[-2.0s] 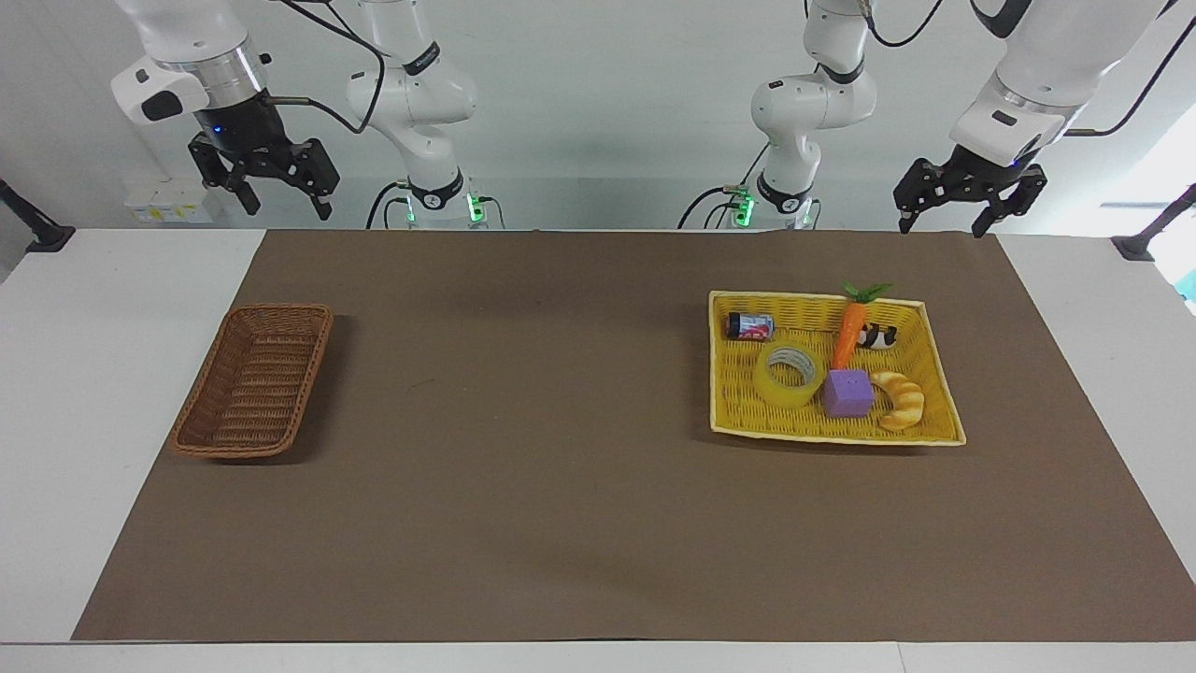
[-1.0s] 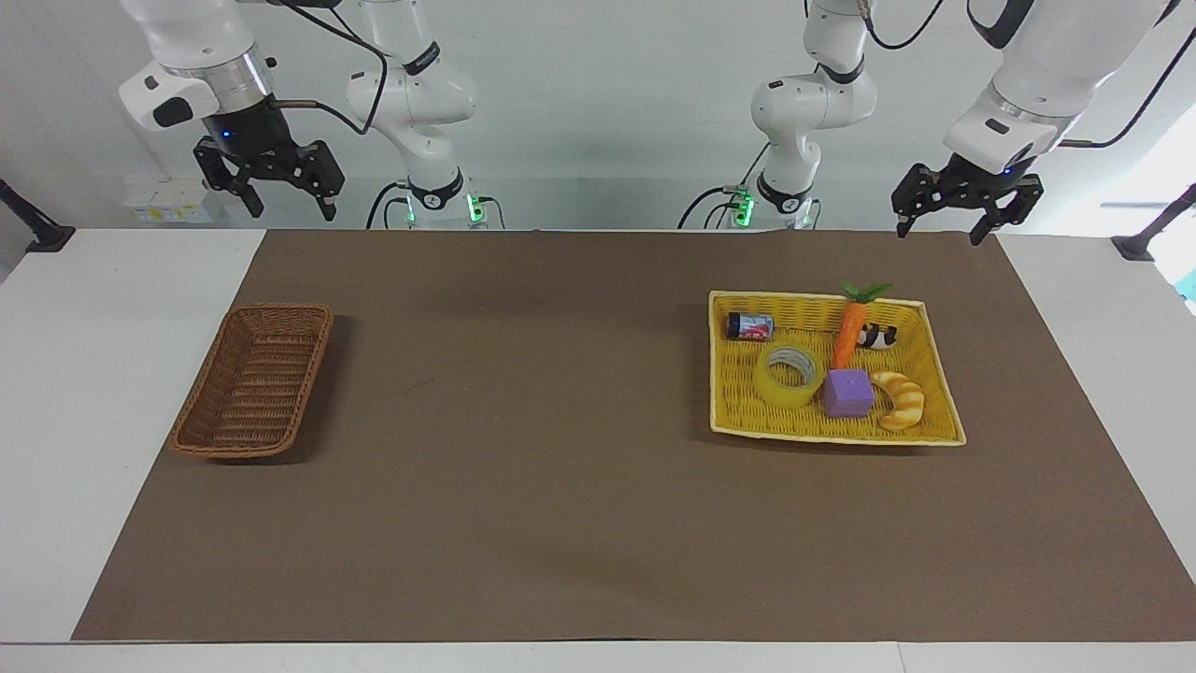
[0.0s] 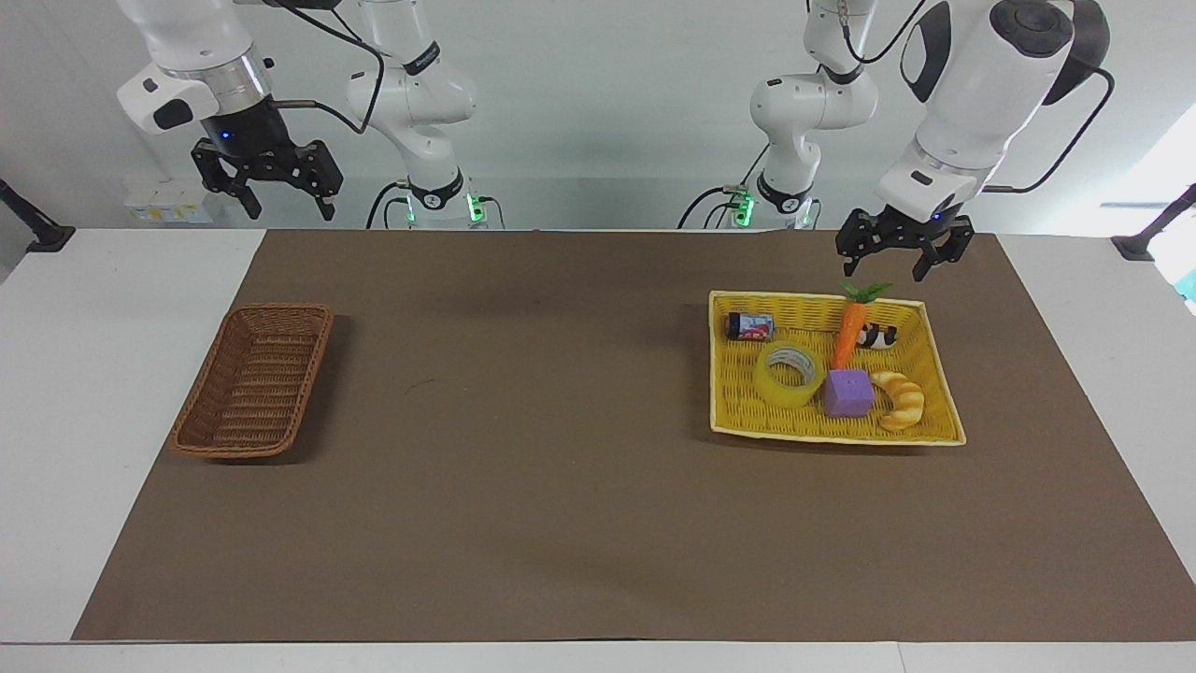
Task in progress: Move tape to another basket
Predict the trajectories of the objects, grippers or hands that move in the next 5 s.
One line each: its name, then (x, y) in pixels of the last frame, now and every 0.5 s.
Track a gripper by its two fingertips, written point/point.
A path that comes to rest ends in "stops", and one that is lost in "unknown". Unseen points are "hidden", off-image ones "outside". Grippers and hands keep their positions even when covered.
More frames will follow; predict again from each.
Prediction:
yellow tape roll: (789, 374) (789, 374) (789, 374) (787, 376) (779, 377) (788, 359) (785, 320) (727, 287) (642, 259) (576, 232) (545, 223)
robot's left gripper: (852, 272)/(916, 276) (831, 314)/(890, 316) (794, 349)/(843, 341) (777, 380)/(816, 364) (790, 379)/(799, 376) (805, 362)/(815, 358) (816, 318)/(827, 315) (737, 292)/(749, 290) (648, 268)/(660, 269) (588, 246)/(600, 249) (557, 239)/(569, 243)
robot's right gripper: (260, 213)/(328, 214) (260, 213)/(328, 214) (259, 213)/(327, 214) (259, 213)/(327, 214) (260, 210)/(328, 212) (270, 210)/(337, 209) (368, 213)/(431, 199) (482, 234)/(536, 218) (523, 258)/(570, 241) (519, 267)/(564, 248) (495, 259)/(536, 235)

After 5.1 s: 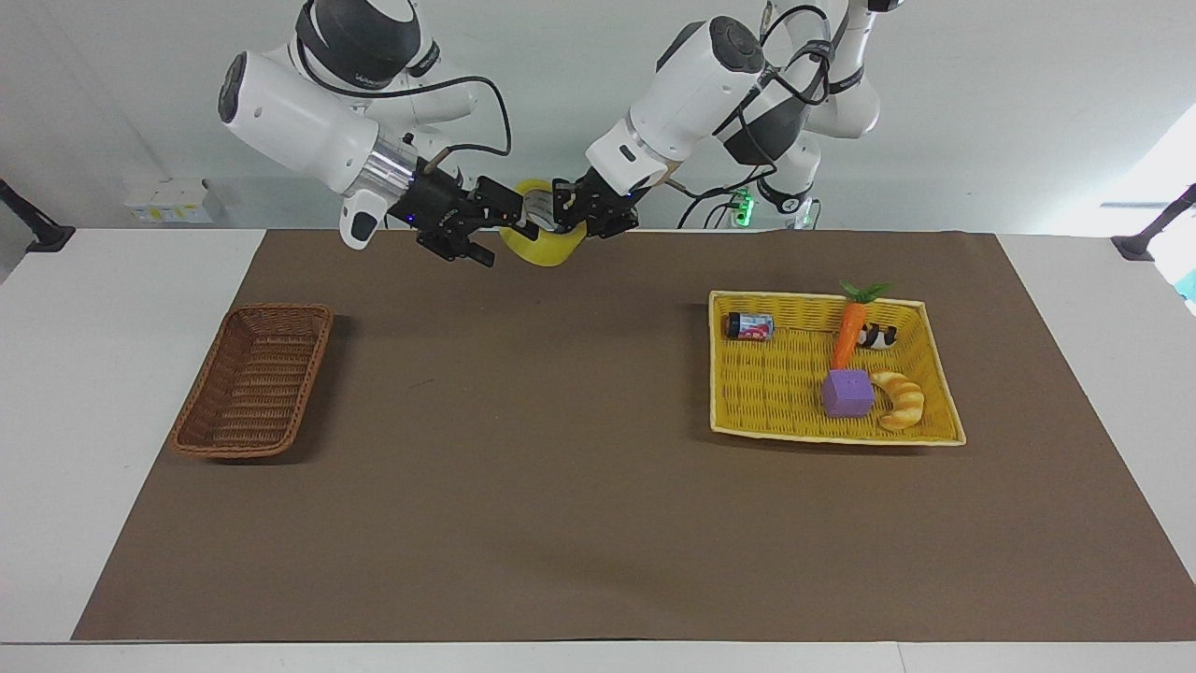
yellow tape roll: (542, 222) (542, 226) (542, 228) (529, 239) (468, 269) (371, 281) (300, 317) (271, 341) (267, 353) (258, 363) (249, 365)
robot's left gripper: (557, 240)/(569, 244) (557, 243)/(569, 247) (557, 246)/(568, 250) (554, 247)/(576, 254) (599, 255)/(648, 266) (709, 306)/(760, 308) (850, 329)/(910, 328) (896, 271)/(962, 270) (909, 246)/(975, 246) (908, 242)/(975, 243) (918, 242)/(984, 242)
robot's right gripper: (494, 259)/(535, 234) (495, 250)/(536, 224) (509, 244)/(536, 226) (504, 245)/(531, 231) (448, 251)/(471, 239) (334, 262)/(356, 250) (270, 306)/(290, 292) (244, 331)/(264, 317) (244, 343)/(262, 329) (227, 350)/(256, 330) (178, 361)/(223, 336)

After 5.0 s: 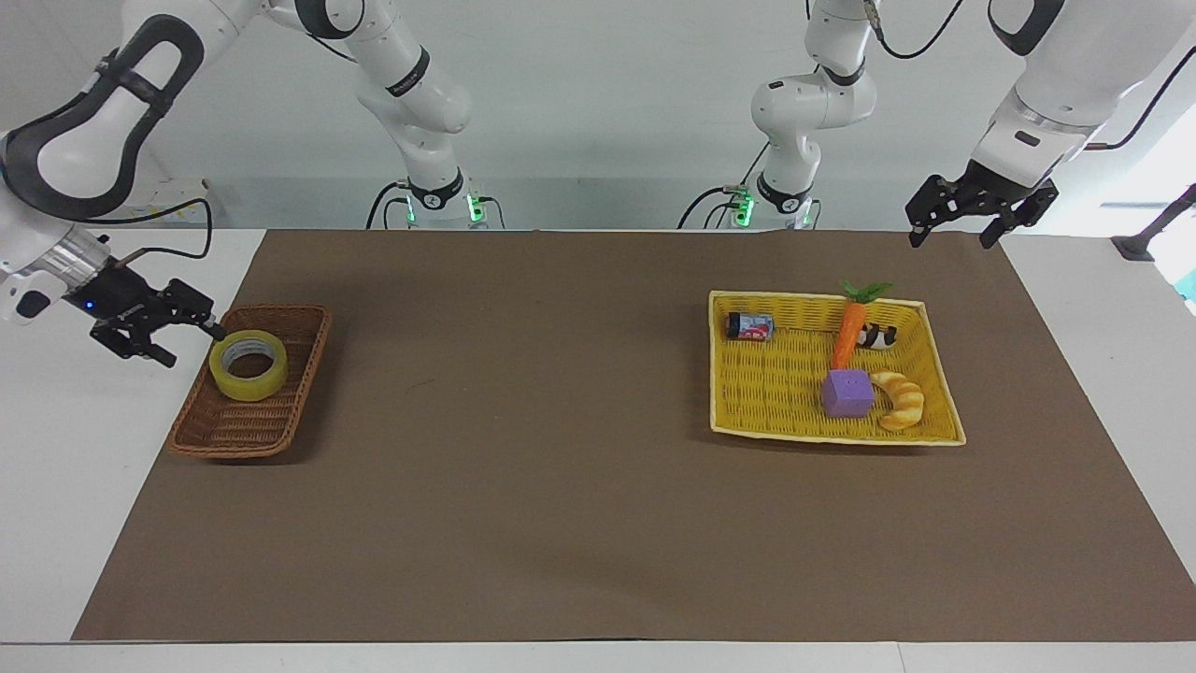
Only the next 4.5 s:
robot's right gripper: (178, 361)/(223, 336) (164, 359)/(226, 345) (222, 334)/(289, 334) (289, 310)/(354, 314) (294, 244)/(362, 250) (270, 202)/(338, 210) (292, 197)/(357, 203) (304, 192)/(370, 196) (279, 190)/(347, 194) (268, 195)/(337, 196)

